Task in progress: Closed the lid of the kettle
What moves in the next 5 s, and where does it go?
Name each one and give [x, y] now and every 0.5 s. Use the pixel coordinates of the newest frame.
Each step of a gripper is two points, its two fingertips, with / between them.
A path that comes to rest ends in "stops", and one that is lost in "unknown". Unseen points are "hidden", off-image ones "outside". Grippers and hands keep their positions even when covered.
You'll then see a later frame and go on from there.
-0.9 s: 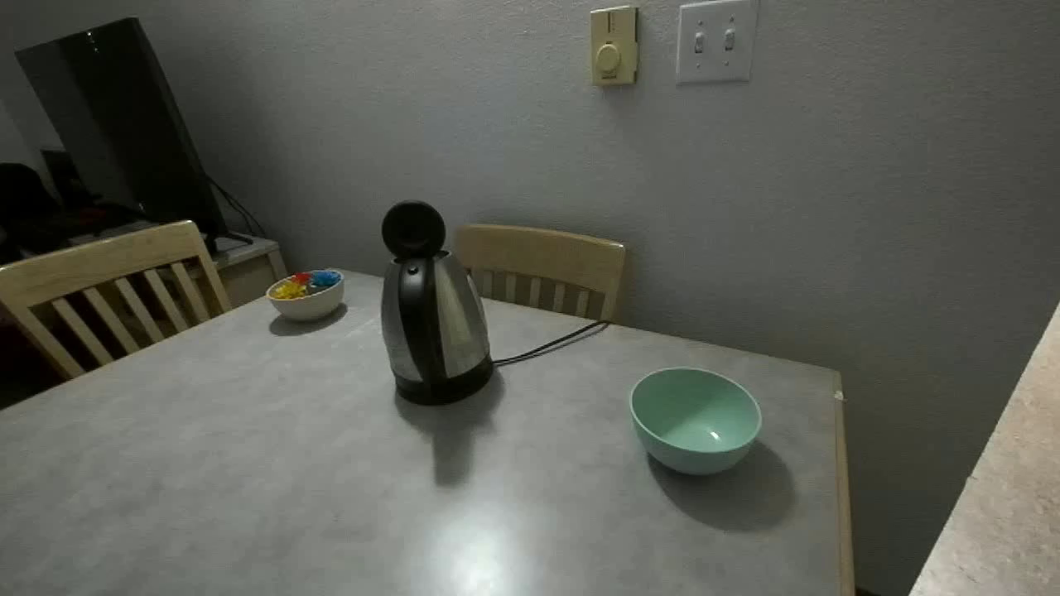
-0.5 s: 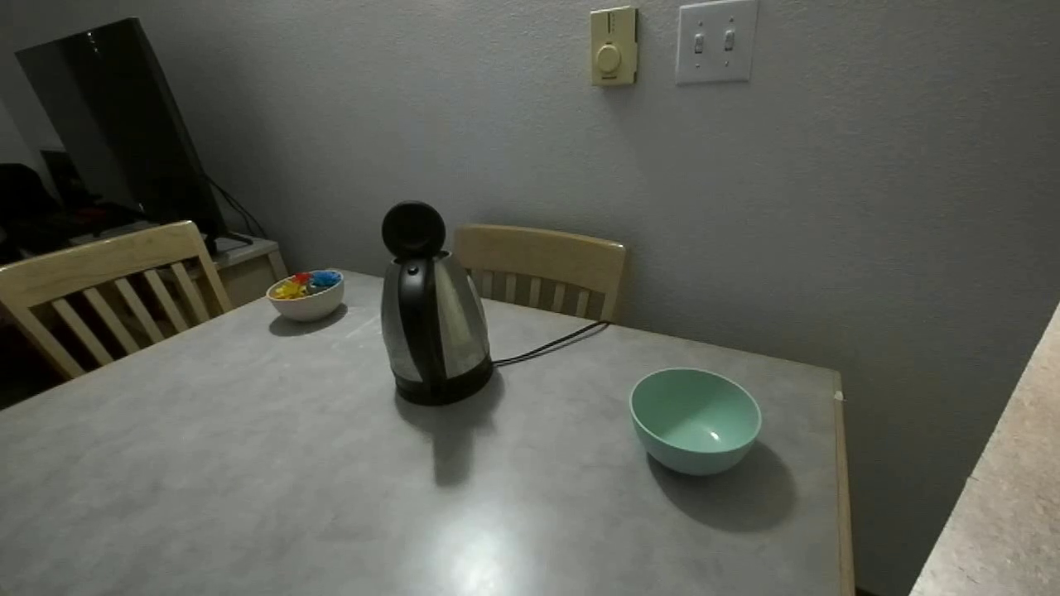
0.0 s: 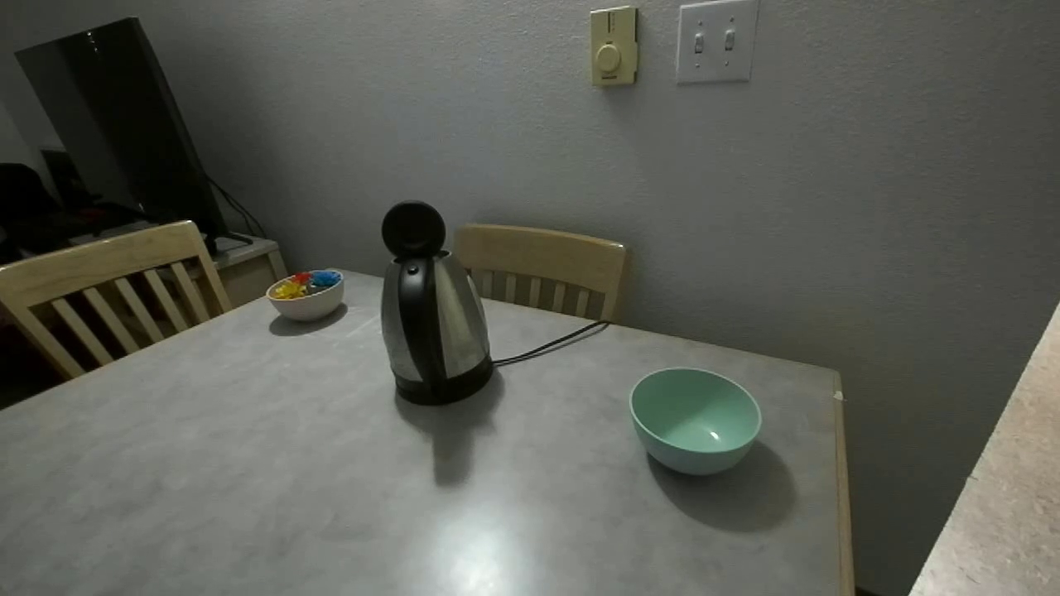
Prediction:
gripper: outside [131, 167]/[89, 136] [191, 139]/[144, 105] [189, 129]/[147, 115] [231, 89]/[182, 107] [327, 175]/[265, 179] [349, 188]/[286, 188] [372, 181]/[309, 177] [399, 207]/[343, 204] [394, 204]/[373, 203] [398, 182]/[397, 182]

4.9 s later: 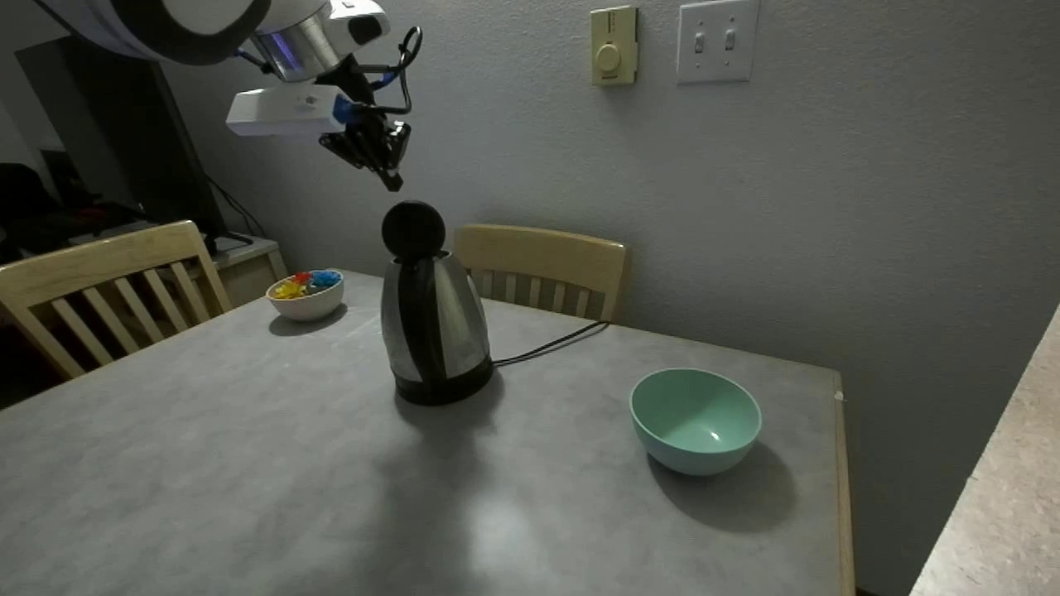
round kettle lid: [414, 230] [414, 230] [414, 231] [416, 237] [419, 246] [422, 253] stops
gripper: [397, 185]/[396, 186] [412, 161]/[412, 161] [424, 178]/[424, 178] [409, 222]/[409, 222] [414, 236]/[413, 236] [425, 246]/[424, 246] [422, 244]/[422, 244] [415, 217]/[414, 217] [388, 209]/[387, 209] [383, 212]/[378, 212] [390, 210]/[359, 210]

